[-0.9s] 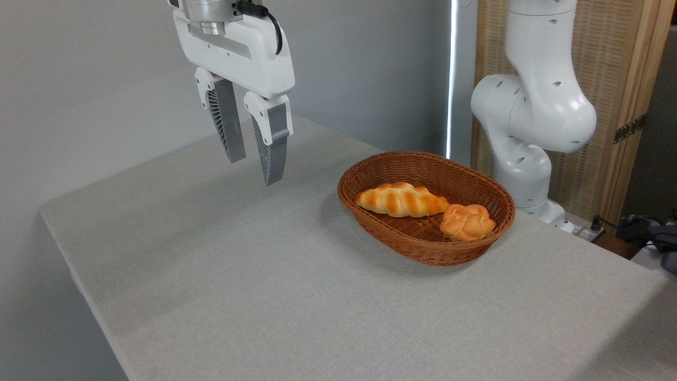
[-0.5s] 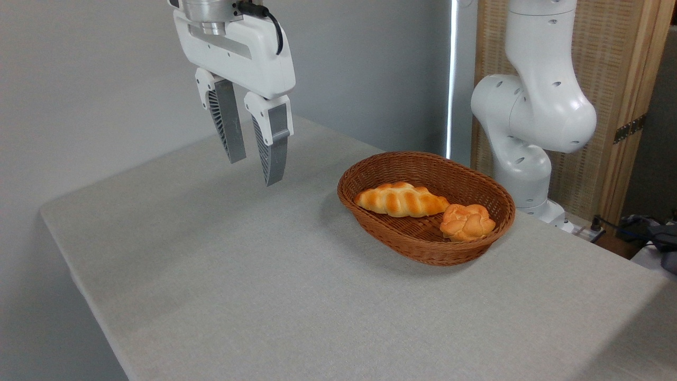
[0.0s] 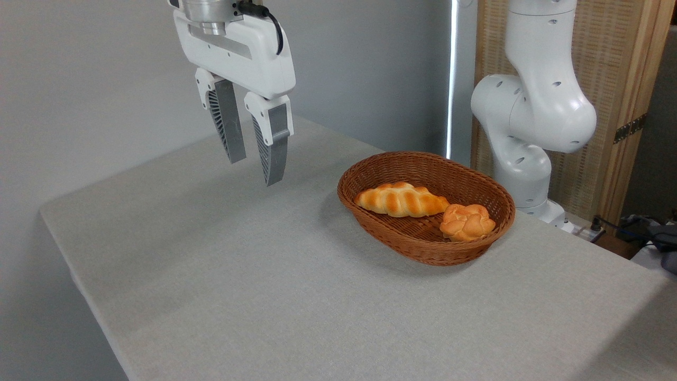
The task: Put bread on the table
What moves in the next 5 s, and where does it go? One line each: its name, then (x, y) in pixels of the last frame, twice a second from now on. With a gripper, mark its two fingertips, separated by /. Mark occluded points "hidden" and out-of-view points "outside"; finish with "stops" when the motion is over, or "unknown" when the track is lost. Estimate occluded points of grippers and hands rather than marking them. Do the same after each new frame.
gripper: (237, 161)/(273, 183) (237, 161)/(273, 183) (237, 161)/(273, 183) (238, 161)/(274, 184) (245, 164)/(281, 187) (301, 149)/(329, 172) (356, 159)/(369, 177) (377, 174)/(384, 192) (389, 190)/(395, 207) (392, 194)/(397, 210) (394, 196)/(398, 209)

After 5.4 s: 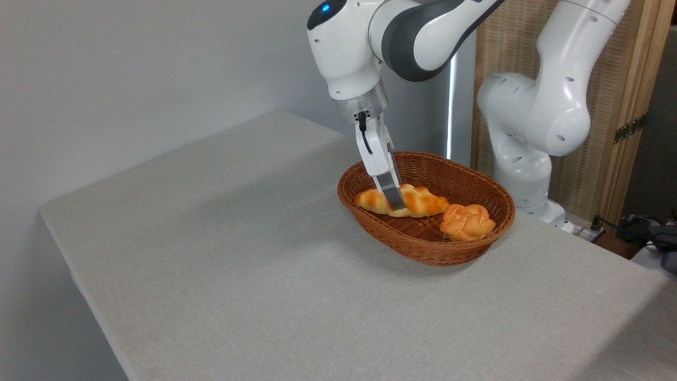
long golden croissant bread: (401, 202) (379, 188) (357, 173) (334, 159) (289, 191) (244, 222) (222, 244) (219, 256) stops
gripper: (395, 197)/(399, 208) (373, 182)/(377, 193) (352, 167)/(356, 177) (330, 152)/(334, 162) (284, 182)/(292, 193) (237, 212)/(251, 225) (216, 221)/(236, 239) (206, 208)/(234, 229) (237, 183)/(281, 201) (244, 181)/(288, 200) (244, 181)/(288, 200)

